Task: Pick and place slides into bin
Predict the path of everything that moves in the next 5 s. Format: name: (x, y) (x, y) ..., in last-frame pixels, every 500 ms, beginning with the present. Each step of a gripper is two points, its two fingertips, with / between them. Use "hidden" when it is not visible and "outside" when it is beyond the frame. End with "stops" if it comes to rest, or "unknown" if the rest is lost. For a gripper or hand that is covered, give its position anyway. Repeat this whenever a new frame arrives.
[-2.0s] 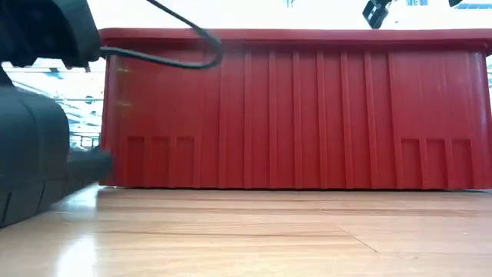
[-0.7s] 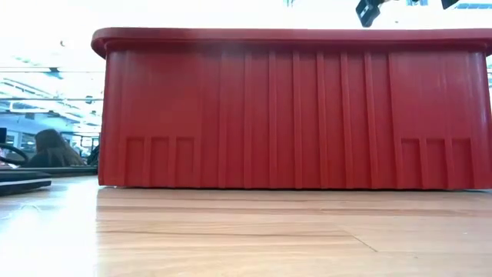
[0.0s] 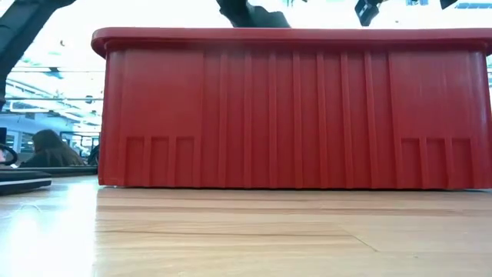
red plastic bin: (295, 109) (295, 109) (295, 109) (295, 109) (295, 109) (296, 108) (293, 105) (286, 101) stops
black slide sandal: (268, 28) (286, 31) (283, 23) (284, 18) (273, 19) (261, 18) (264, 14) (265, 11) hidden (277, 15) (280, 11)
left gripper: (258, 32)/(244, 35) (277, 31)/(254, 35) (274, 22)/(251, 31) (278, 17)/(252, 26) (267, 20)/(249, 27) (257, 22)/(248, 26) (256, 19)/(246, 24) (254, 21)/(242, 25) (260, 22)/(243, 28) (275, 9)/(252, 20) (268, 4)/(249, 12)
right gripper: outside (335, 6)/(343, 3) (322, 9)/(329, 1) (319, 14)/(321, 4) (297, 16)/(299, 8) (263, 25)/(264, 20) (262, 23)/(266, 18) (274, 13)/(279, 8) (314, 6)/(319, 3) (307, 17)/(314, 11) (304, 18)/(310, 9)

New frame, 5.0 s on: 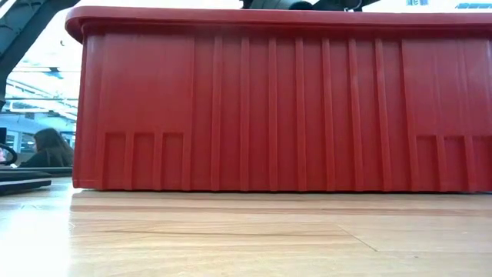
black slide sandal: (280, 11) (283, 8) (312, 13) (332, 14) (320, 6) (306, 4) (298, 2) (286, 2) (270, 1) (250, 1) (223, 1)
right gripper: (304, 18)/(310, 9) (286, 15)/(289, 8) (306, 17)/(312, 9) (323, 17)/(330, 9) (312, 13)/(317, 4) (297, 12)/(301, 3) outside outside outside outside outside

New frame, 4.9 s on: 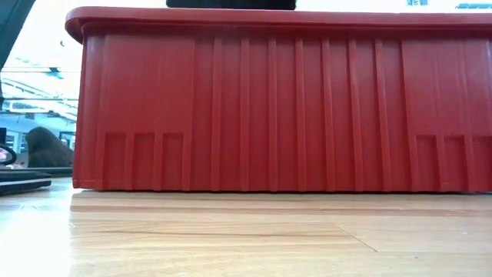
black slide sandal: (231, 2) (192, 0) hidden hidden hidden hidden hidden hidden hidden hidden hidden

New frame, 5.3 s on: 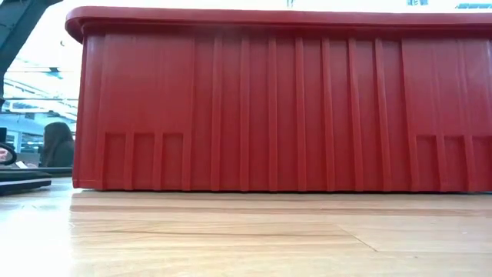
right gripper: outside outside outside outside (296, 40)/(309, 44) (296, 74)/(311, 78) (296, 92)/(311, 95) (296, 91)/(316, 94) (296, 89)/(322, 93) (278, 65)/(305, 69) (273, 46)/(297, 50)

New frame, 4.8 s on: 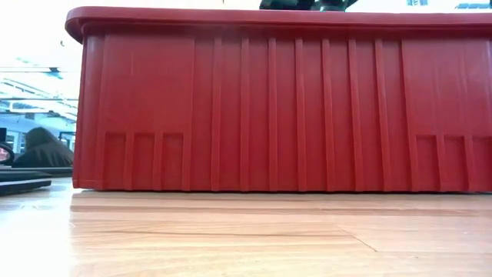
right gripper: (269, 54)/(296, 58) (279, 35)/(299, 38) (277, 23)/(295, 28) (282, 8)/(294, 12) (307, 5)/(311, 0) (326, 6)/(330, 1) outside outside outside outside outside

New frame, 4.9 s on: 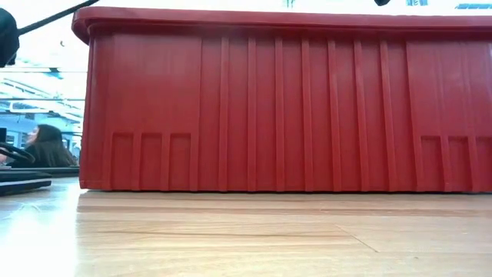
black slide with white stripe: (17, 182) (22, 184) (27, 185) (28, 185) (28, 185) (32, 145) hidden hidden (244, 4) hidden hidden
left gripper: outside outside outside outside outside outside outside outside (246, 4)/(231, 8) (253, 34)/(238, 37) (261, 73)/(244, 77)

